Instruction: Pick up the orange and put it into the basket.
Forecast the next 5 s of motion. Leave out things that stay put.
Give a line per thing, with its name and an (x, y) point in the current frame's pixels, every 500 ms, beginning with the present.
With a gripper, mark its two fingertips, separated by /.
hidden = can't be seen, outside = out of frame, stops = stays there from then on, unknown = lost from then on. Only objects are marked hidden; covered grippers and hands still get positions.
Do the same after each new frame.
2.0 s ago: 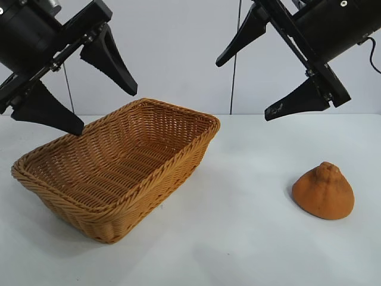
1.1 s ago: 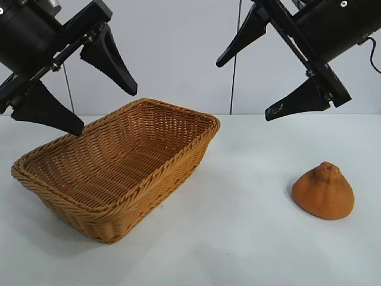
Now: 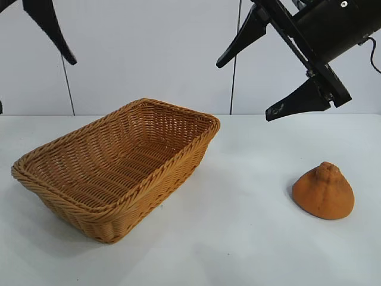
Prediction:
wicker basket: (116, 169) (116, 169) (116, 169) (116, 169) (116, 169) (120, 167) (141, 151) (155, 141) (158, 161) (159, 168) (161, 175)
robot's left gripper: (12, 98)/(60, 68) outside/(43, 98) (12, 179)/(58, 152) (19, 198)/(61, 168) (45, 228)/(81, 199) (58, 223)/(63, 218) (63, 184)/(68, 181) (72, 159)/(77, 156) (79, 163)/(84, 162) (84, 183)/(89, 182) (73, 189)/(105, 181)

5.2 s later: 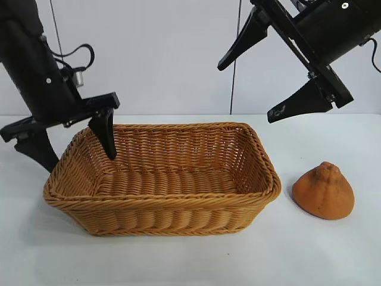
robot's left gripper: (70, 175)/(106, 165) (33, 91)/(69, 91) outside outside outside stops
robot's right gripper: (231, 85)/(261, 116) (232, 87)/(263, 118) (232, 88)/(263, 118) (232, 88)/(263, 119) (233, 89)/(264, 119) (233, 89)/(264, 119) (233, 89)/(264, 119) (233, 90)/(265, 120) (290, 113)/(332, 126) (323, 125)/(366, 134) (309, 184)/(349, 192)

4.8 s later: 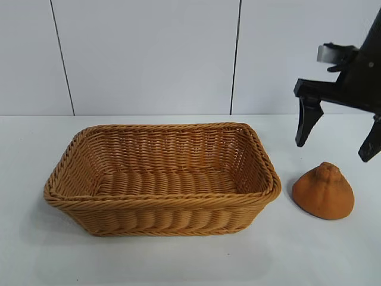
orange with knobbed top: (323, 192) (322, 192) (324, 162) (330, 99) (234, 95) (166, 135) (167, 162) (167, 182) stops
robot's right gripper: (313, 157)/(354, 166) (310, 192)/(343, 199) (330, 175)/(331, 175) (338, 100)/(340, 100) (235, 89)/(237, 89) (167, 144)/(168, 144) (159, 168)/(180, 171) (176, 146)/(215, 146) (228, 103)/(268, 99) (333, 92)/(374, 91) (341, 97)/outside

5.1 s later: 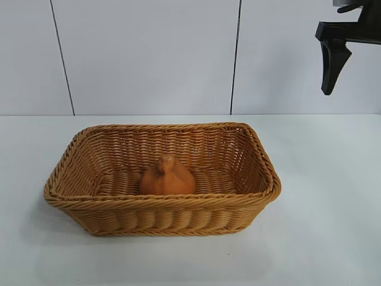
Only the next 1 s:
robot's right gripper: (344, 101)/outside outside outside

